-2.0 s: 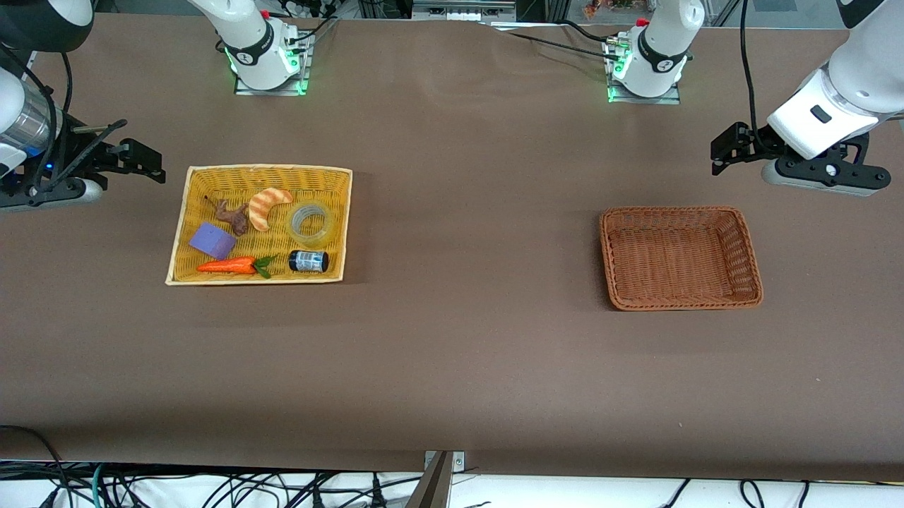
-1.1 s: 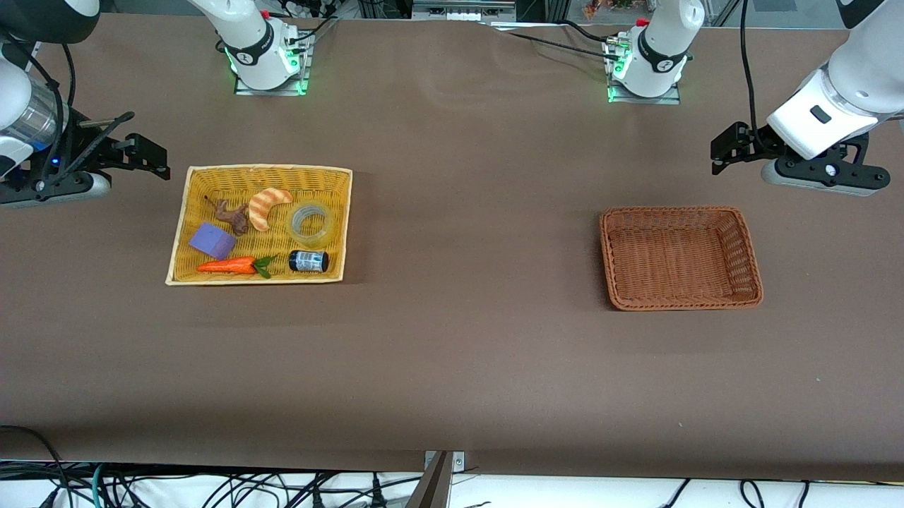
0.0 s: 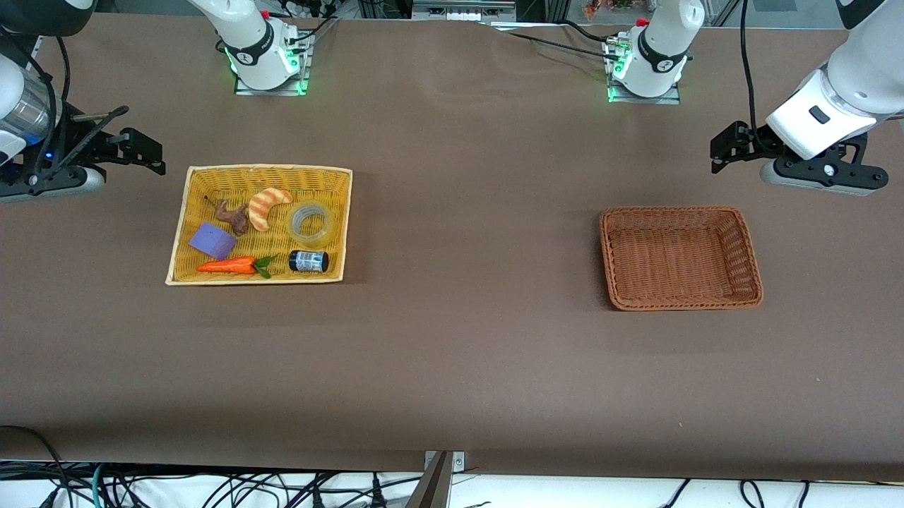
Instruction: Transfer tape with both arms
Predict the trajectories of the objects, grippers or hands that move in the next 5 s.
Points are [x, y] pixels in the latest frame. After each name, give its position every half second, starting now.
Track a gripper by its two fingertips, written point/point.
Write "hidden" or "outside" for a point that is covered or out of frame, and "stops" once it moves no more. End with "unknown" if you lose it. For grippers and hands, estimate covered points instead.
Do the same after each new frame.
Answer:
yellowish tape roll: [309, 222] [309, 222] [309, 222] [309, 222] [309, 222] [309, 222] [308, 223] [319, 221] [402, 208] [495, 202] [517, 211]
robot's right gripper: [108, 178]/[162, 170] [108, 177]/[162, 170] [143, 190]/[194, 182] [227, 217]/[270, 211] [257, 231]/[294, 226] [270, 231]/[303, 227] [286, 231]/[294, 230] [274, 227]/[283, 226] [364, 203]/[373, 203] [473, 192]/[481, 194] [498, 204]/[505, 206]

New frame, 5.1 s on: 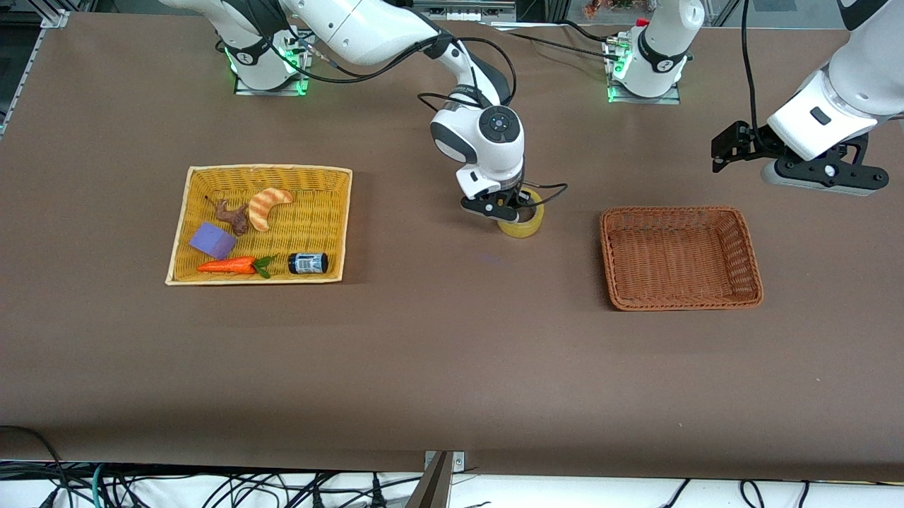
yellowish tape roll: [520, 213] [513, 223] [513, 223] [513, 223] [513, 223] [511, 226] [514, 230] [546, 232] [591, 244] [637, 256] [654, 261]
robot's left gripper: [717, 166]/[774, 174] [717, 166]/[774, 174] [698, 169]/[751, 178] [598, 200]/[640, 215] [528, 224]/[563, 237] [511, 228]/[539, 239] [524, 236]/[532, 239] [578, 230]/[588, 232] [674, 257]/[684, 260] [665, 265]/[681, 270] [678, 249]/[722, 264]
robot's right gripper: [498, 204]/[506, 207] [475, 218]/[497, 227] [352, 201]/[399, 205] [192, 174]/[244, 167] [156, 180]/[208, 170] [157, 180]/[209, 169] [161, 180]/[213, 169] [160, 180]/[212, 168] [155, 186]/[208, 175] [146, 188]/[200, 178] [135, 193]/[188, 186]

